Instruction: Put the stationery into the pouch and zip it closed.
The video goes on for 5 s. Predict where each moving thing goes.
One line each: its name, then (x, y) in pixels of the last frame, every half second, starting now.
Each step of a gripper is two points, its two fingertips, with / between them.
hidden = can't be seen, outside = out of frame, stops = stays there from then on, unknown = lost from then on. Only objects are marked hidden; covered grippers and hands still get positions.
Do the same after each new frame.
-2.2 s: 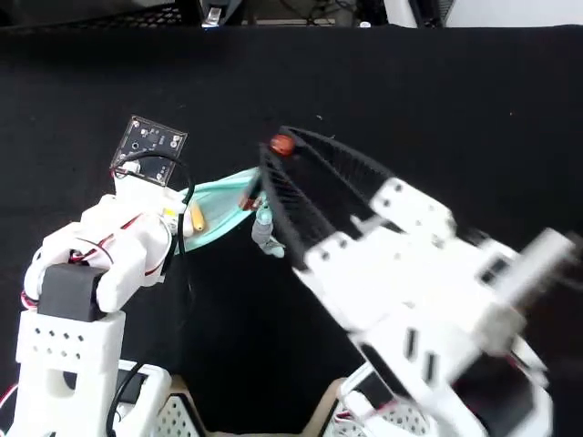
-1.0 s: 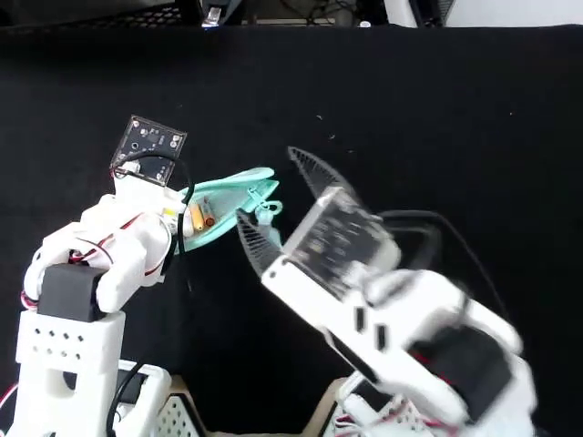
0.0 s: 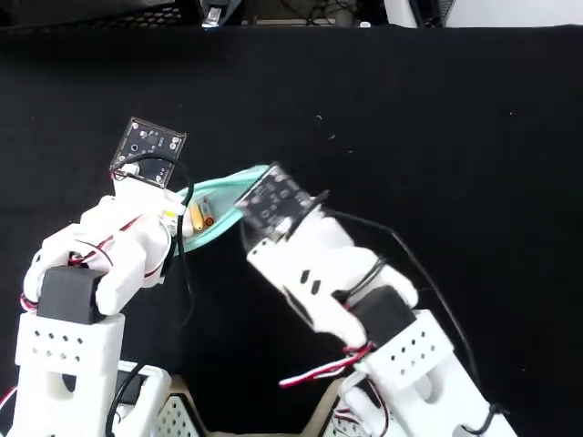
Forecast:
translucent pouch with mint zipper: (217, 207) (216, 206) (215, 206) (216, 204) (220, 201) (208, 210) (223, 220) (267, 230) (261, 258) (255, 282) (259, 275)
red and black pen: (206, 211) (206, 211) (206, 211) (207, 210) (209, 210) hidden hidden (284, 224) hidden hidden hidden
yellow pen: (196, 217) (196, 216) (196, 215) (197, 214) (200, 212) hidden hidden (271, 254) (267, 287) (264, 314) (262, 300)
white and teal marker: (186, 223) (185, 222) (185, 222) (184, 219) (181, 215) hidden hidden (271, 272) (267, 302) (259, 329) (258, 319)
left gripper: (169, 212)/(177, 216) (167, 210)/(175, 213) (165, 207)/(173, 211) (165, 200)/(172, 204) (166, 187)/(174, 189) (117, 192)/(124, 192) (80, 193)/(87, 192) (107, 179)/(115, 179) (126, 177)/(133, 177) (141, 176)/(148, 176) (199, 211)/(206, 214)
right gripper: (250, 218)/(271, 209) (263, 218)/(281, 210) (277, 218)/(290, 210) (286, 220)/(297, 212) (287, 224)/(299, 217) (288, 207)/(299, 199) (287, 171)/(297, 162) (282, 166)/(290, 157) (273, 216)/(281, 207) (268, 262)/(275, 253) (273, 234)/(281, 225)

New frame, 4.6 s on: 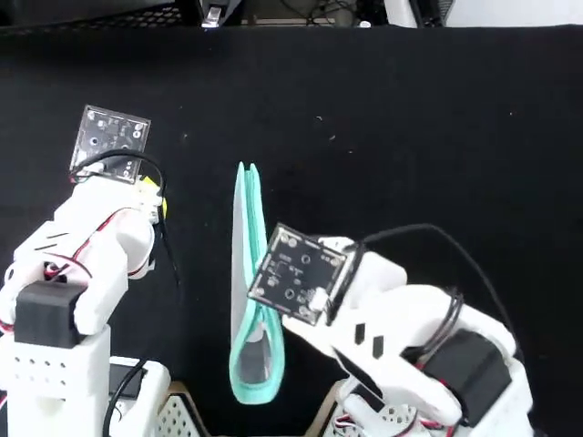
translucent pouch with mint zipper: (254, 284) (261, 273) (255, 253) (243, 259) (238, 223) (239, 177) (242, 165) (247, 159) (254, 164) (248, 165) (243, 167)
red and black pen: hidden hidden (249, 266) (235, 278) (232, 235) (231, 206) (232, 202) hidden hidden hidden (241, 205)
yellow pen: hidden (262, 300) (255, 263) (245, 272) (242, 239) (241, 208) (245, 202) hidden hidden hidden (245, 203)
white and teal marker: (255, 331) (259, 316) (257, 288) (246, 298) (235, 265) (232, 228) (236, 211) (240, 196) (243, 200) (240, 210) (234, 212)
left gripper: (141, 177)/(148, 177) (213, 219)/(220, 223) (221, 232)/(229, 236) (195, 215)/(203, 218) (162, 216)/(170, 218) (141, 215)/(150, 216) (175, 220)/(183, 220) (224, 218)/(235, 220) (219, 188)/(240, 193) (186, 187)/(221, 196) (188, 208)/(234, 220)
right gripper: (270, 269)/(277, 259) (273, 225)/(281, 216) (264, 178)/(272, 170) (257, 204)/(265, 196) (276, 165)/(286, 158) (286, 118)/(296, 111) (284, 91)/(294, 84) (287, 80)/(297, 74) (295, 100)/(305, 93) (285, 122)/(295, 114) (283, 126)/(293, 118)

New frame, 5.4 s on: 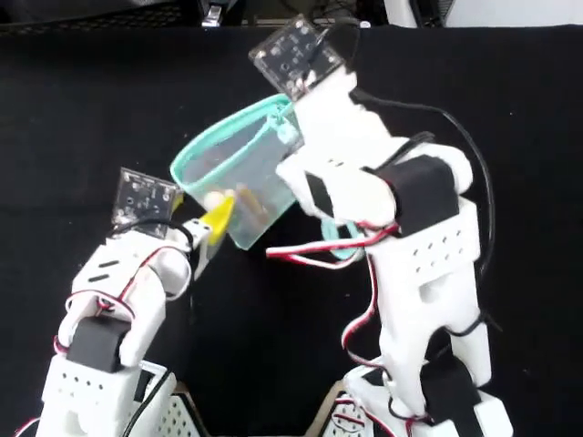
translucent pouch with mint zipper: (242, 169) (255, 214) (248, 221) (246, 218) (241, 216) (239, 213) (248, 202) (247, 203) (243, 199) stops
left gripper: (183, 189)/(233, 195) (165, 167)/(210, 171) (167, 167)/(212, 172) (185, 195)/(231, 210) (211, 224)/(257, 249) (230, 236)/(277, 267) (204, 202)/(249, 228) (205, 202)/(242, 222) (210, 208)/(234, 221) (214, 215)/(225, 220) (215, 217)/(225, 222)
right gripper: (289, 141)/(299, 133) (257, 219)/(264, 210) (253, 220)/(261, 211) (241, 202)/(249, 193) (229, 188)/(237, 180) (225, 187)/(234, 179) (240, 201)/(249, 193) (247, 204)/(255, 196) (269, 189)/(277, 181) (291, 174)/(300, 166) (309, 152)/(318, 144)

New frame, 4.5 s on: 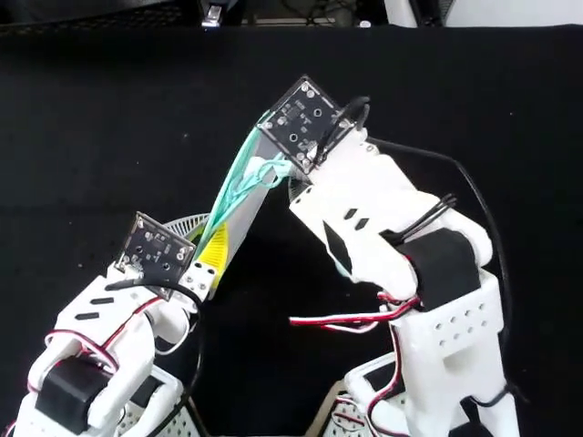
translucent pouch with mint zipper: (239, 196) (242, 196) (246, 196) (242, 198) (236, 200) (233, 202) (229, 206) (228, 206) (237, 201) (246, 195) (283, 181)
right gripper: (291, 174)/(300, 166) (309, 152)/(318, 144) (327, 130)/(337, 123) (317, 136)/(327, 129) (300, 149)/(310, 141) (279, 162)/(289, 155) (262, 160)/(271, 153) (269, 156)/(278, 148) (294, 138)/(303, 131) (321, 115)/(331, 109) (361, 106)/(371, 101)

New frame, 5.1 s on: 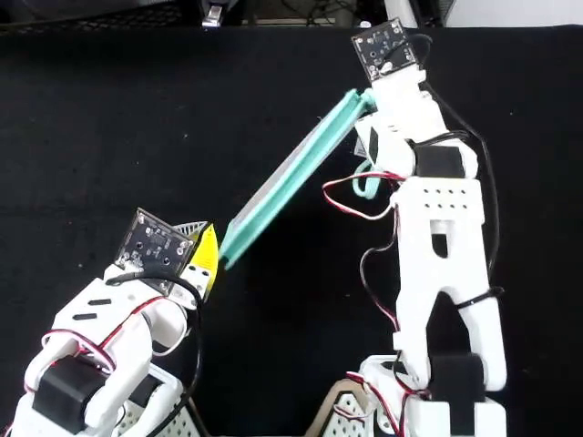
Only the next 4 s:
translucent pouch with mint zipper: (291, 178) (275, 180) (254, 174) (232, 168) (220, 165) stops
left gripper: (207, 222)/(213, 223) (175, 211)/(183, 212) (158, 211)/(166, 212) (141, 211)/(148, 213) (135, 219)/(142, 221) (146, 239)/(153, 240) (157, 258)/(164, 260) (147, 266)/(154, 267) (123, 266)/(130, 266)
right gripper: (370, 105)/(380, 100) (332, 107)/(342, 102) (335, 122)/(351, 117) (339, 137)/(361, 131) (344, 164)/(367, 159) (352, 208)/(369, 205) (359, 253)/(371, 251) (366, 271)/(376, 270) (373, 271)/(382, 271)

